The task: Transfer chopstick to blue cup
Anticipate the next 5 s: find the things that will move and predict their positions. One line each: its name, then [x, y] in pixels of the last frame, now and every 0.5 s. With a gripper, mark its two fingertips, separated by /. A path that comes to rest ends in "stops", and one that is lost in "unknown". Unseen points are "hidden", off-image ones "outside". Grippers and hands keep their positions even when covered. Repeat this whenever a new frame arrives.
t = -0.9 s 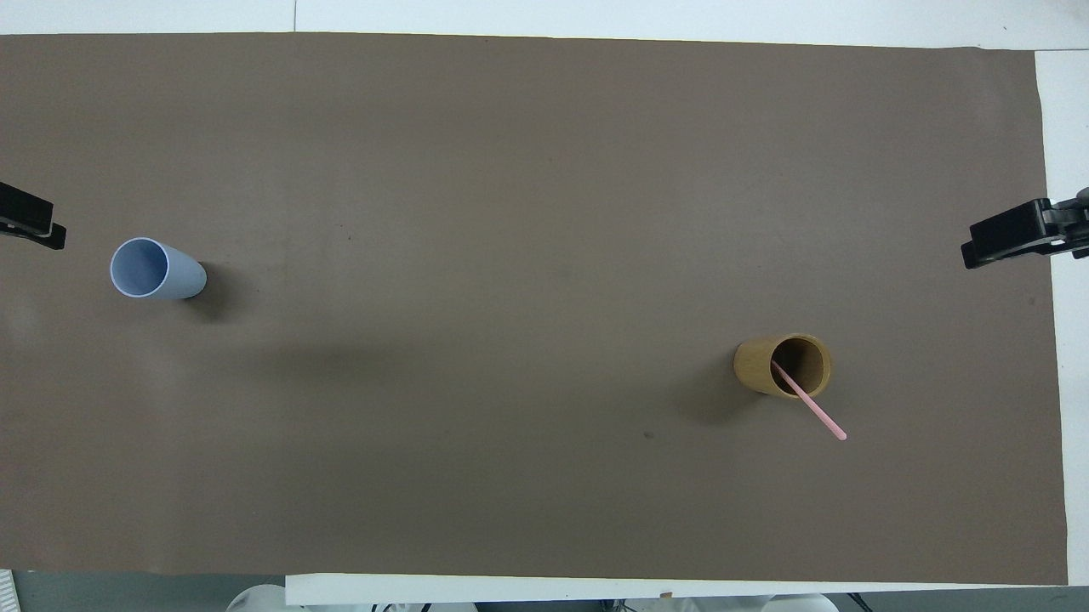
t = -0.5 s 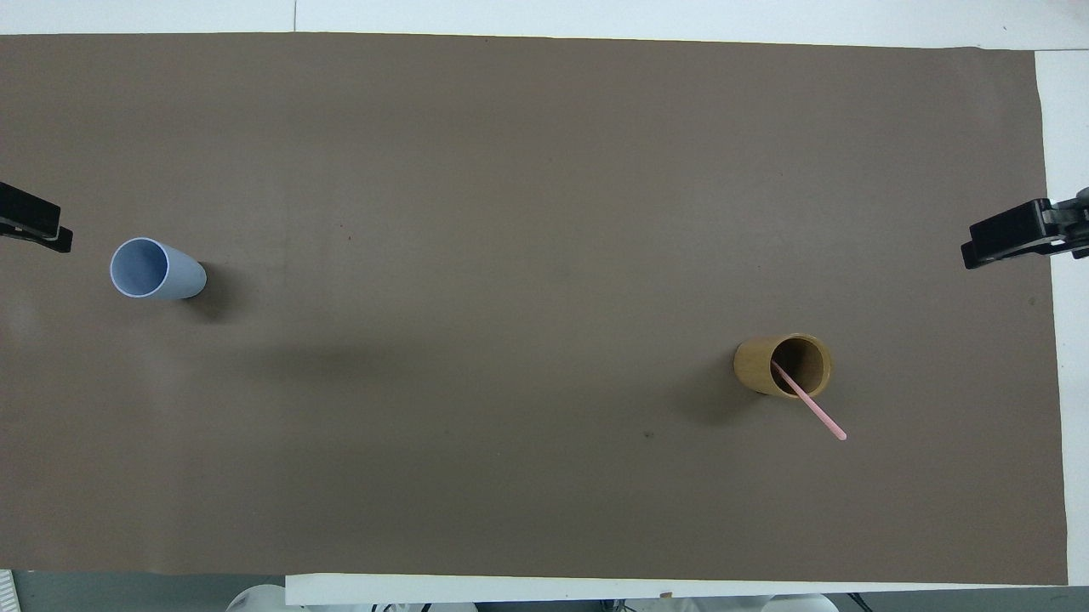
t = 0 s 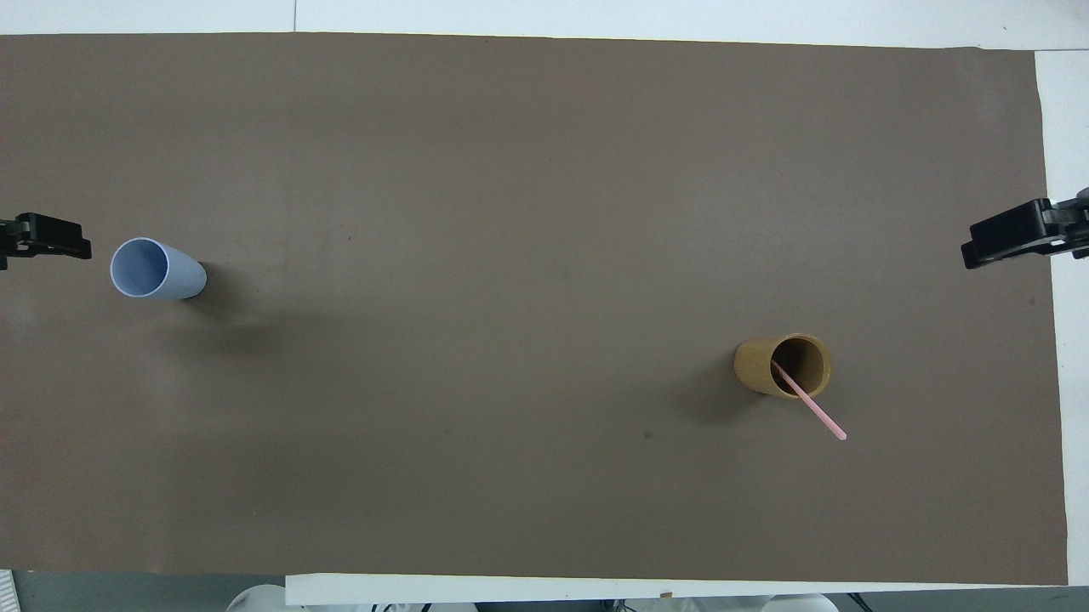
blue cup: [156, 269] [156, 269] [161, 266] [263, 254] [412, 293] [454, 313] stops
pink chopstick: [803, 394] [803, 394] [803, 394] [803, 394] [803, 394] [803, 394] [803, 394] [804, 394] [809, 390] [858, 363] [653, 353]
robot's left gripper: [81, 250]/[2, 260] [134, 258]/[70, 268] [119, 269]/[112, 270] [206, 251]/[203, 251] [398, 308]/[395, 309] [433, 316]/[422, 321] [443, 292]/[381, 318] [159, 264]/[72, 282] [55, 243]/outside [52, 235]/outside [47, 235]/outside
robot's right gripper: [1074, 246]/[972, 256] [1075, 246]/[973, 256] [1073, 246]/[971, 256] [982, 278]/[893, 291] [889, 352]/[813, 369] [858, 393]/[799, 407] [845, 411]/[799, 422] [828, 420]/[811, 425] [827, 422]/[821, 423] [900, 396]/[893, 398] [675, 373]/[667, 371]

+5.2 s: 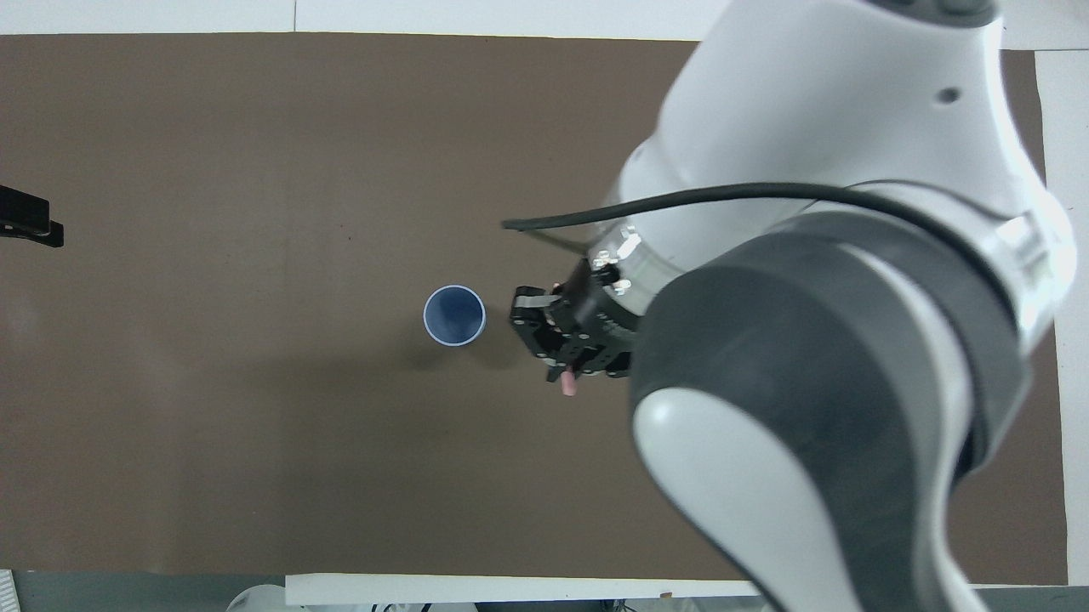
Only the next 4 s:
pink chopstick: [568, 352] hidden hidden hidden hidden [427, 340] stops
robot's right gripper: [571, 375]/[563, 373] [421, 394]/[413, 391] [411, 396]/[404, 392] [426, 402]/[419, 399] [451, 396]/[422, 382] [576, 311]/[494, 281] [930, 238]/[828, 226] outside/[1003, 285] outside/[1008, 286]

